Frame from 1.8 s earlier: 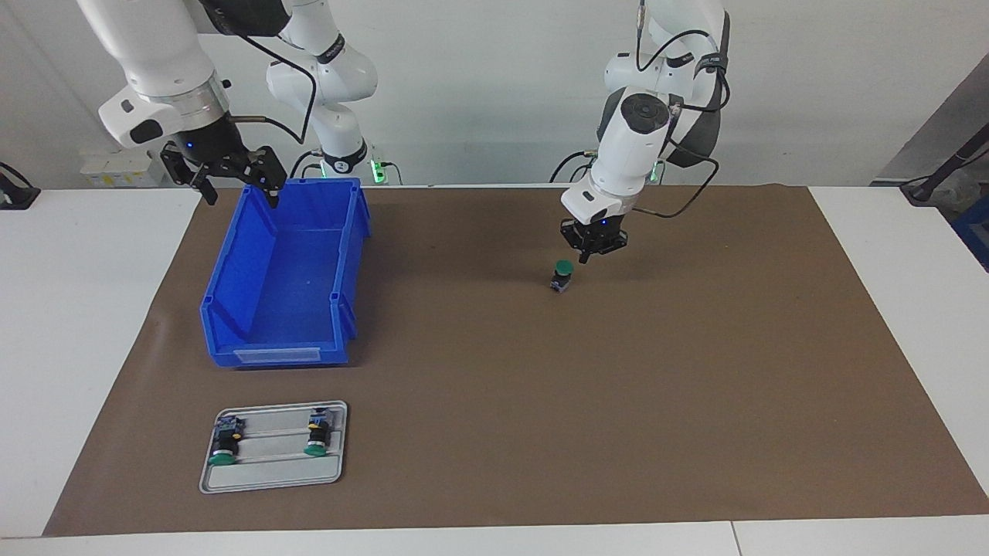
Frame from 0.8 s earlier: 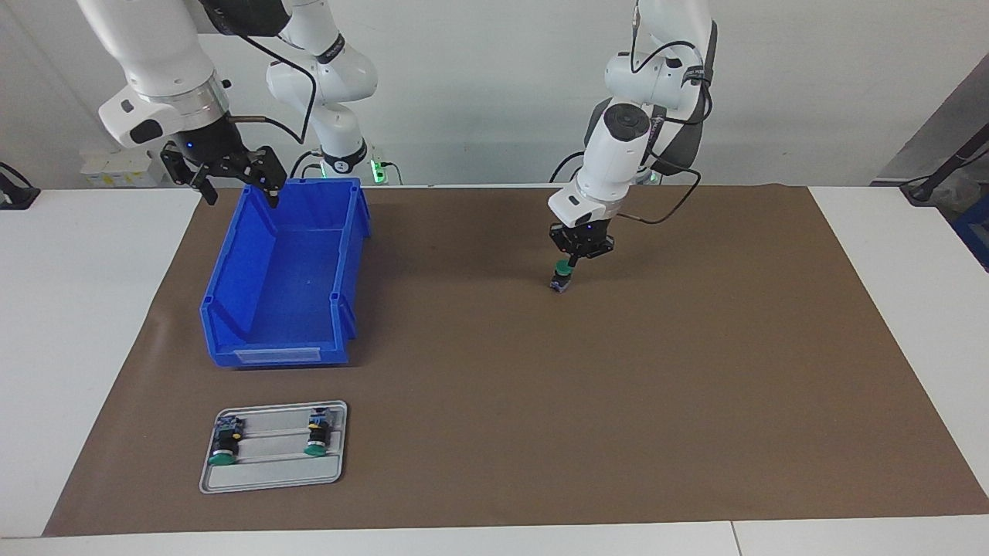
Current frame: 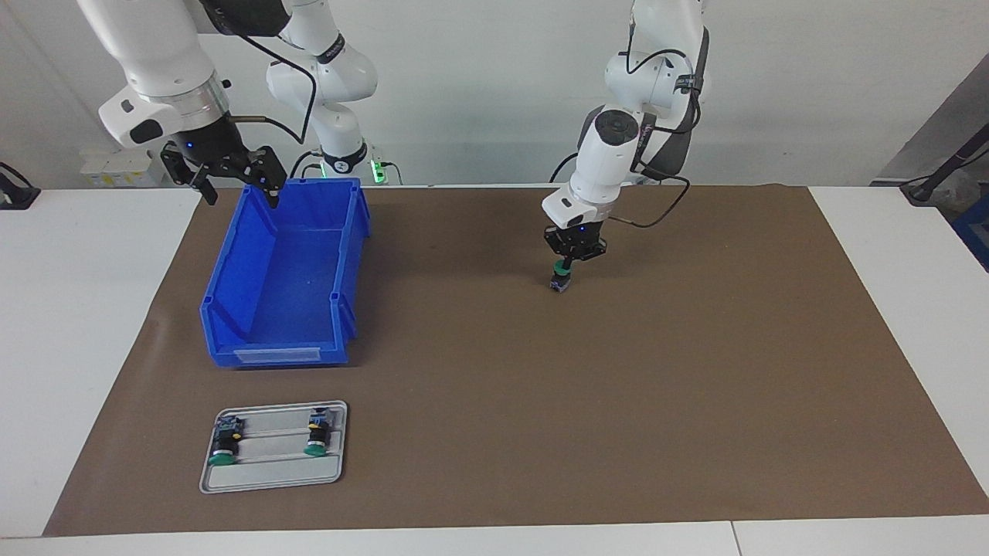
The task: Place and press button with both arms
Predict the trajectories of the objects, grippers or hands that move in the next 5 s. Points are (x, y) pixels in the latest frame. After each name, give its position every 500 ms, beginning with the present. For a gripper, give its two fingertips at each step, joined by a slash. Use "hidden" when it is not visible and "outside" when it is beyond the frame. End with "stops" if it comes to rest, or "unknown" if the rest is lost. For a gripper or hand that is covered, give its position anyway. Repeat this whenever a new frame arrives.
robot's left gripper: (564, 266)/(565, 266) (565, 267)/(565, 267) (583, 263)/(583, 263) (670, 269)/(701, 274) (726, 242)/(781, 246) (739, 215)/(795, 218) (723, 229)/(776, 231) (729, 229)/(782, 230) (732, 237)/(786, 238) (748, 232)/(803, 232) (749, 232)/(804, 232)
robot's right gripper: (216, 200)/(273, 204) (216, 200)/(273, 204) (215, 200)/(273, 204) (222, 201)/(278, 204) (304, 215)/(353, 222) (412, 233)/(455, 242) (492, 254)/(530, 266) (529, 255)/(563, 266) (543, 270)/(575, 279) (550, 272)/(573, 279) (553, 277)/(569, 282)

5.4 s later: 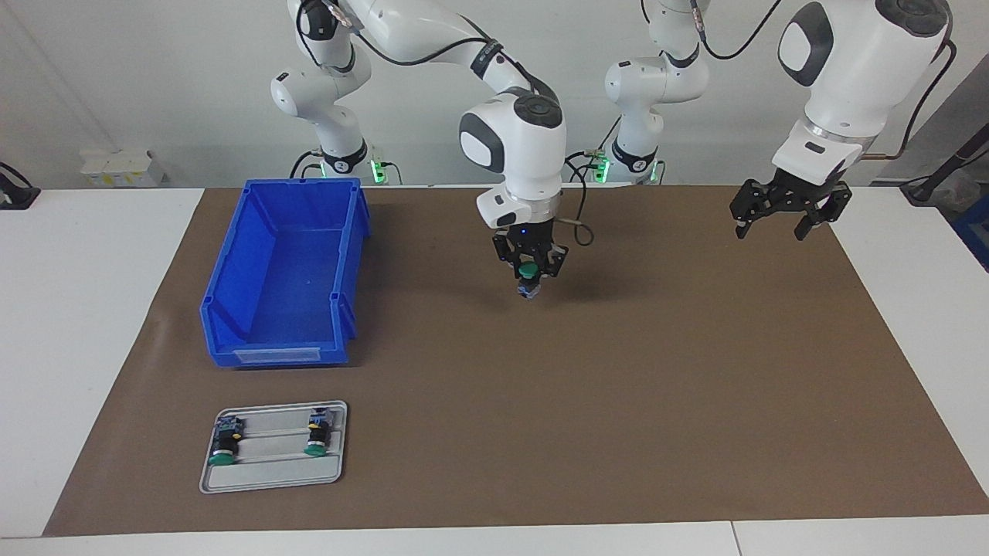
green-capped push button: (529, 281) (454, 282) (379, 283) (314, 288) (286, 308) stops
robot's right gripper: (522, 277)/(539, 283) (445, 287)/(462, 295) (345, 276)/(357, 287) (286, 285)/(294, 298) (280, 300)/(286, 314) (280, 310)/(285, 325) (268, 293)/(280, 326) (233, 258)/(274, 273) (181, 229)/(235, 237) (168, 214)/(228, 216) (178, 210)/(237, 212)

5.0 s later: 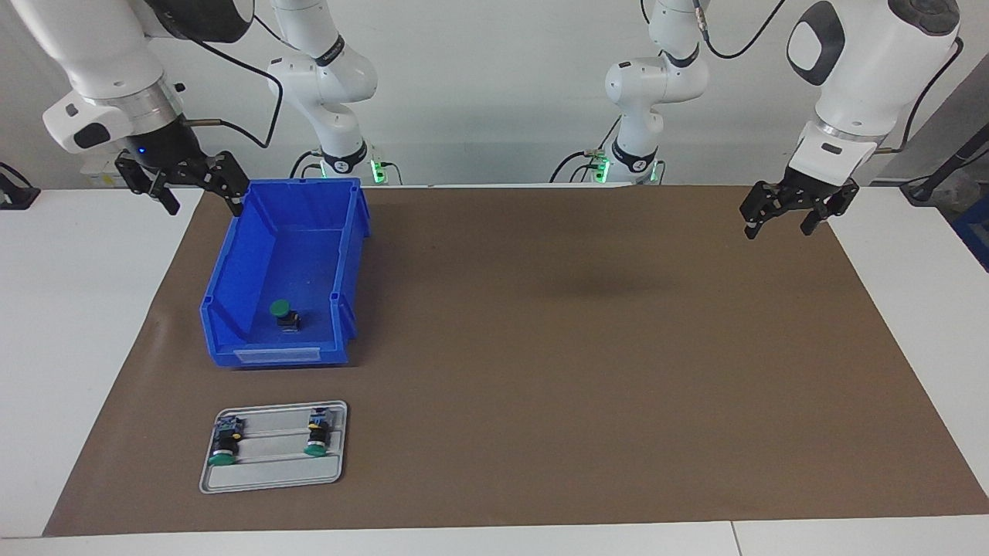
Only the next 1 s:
robot's right gripper: (178, 210)/(237, 212) (181, 207)/(240, 208) (197, 199)/(255, 203)

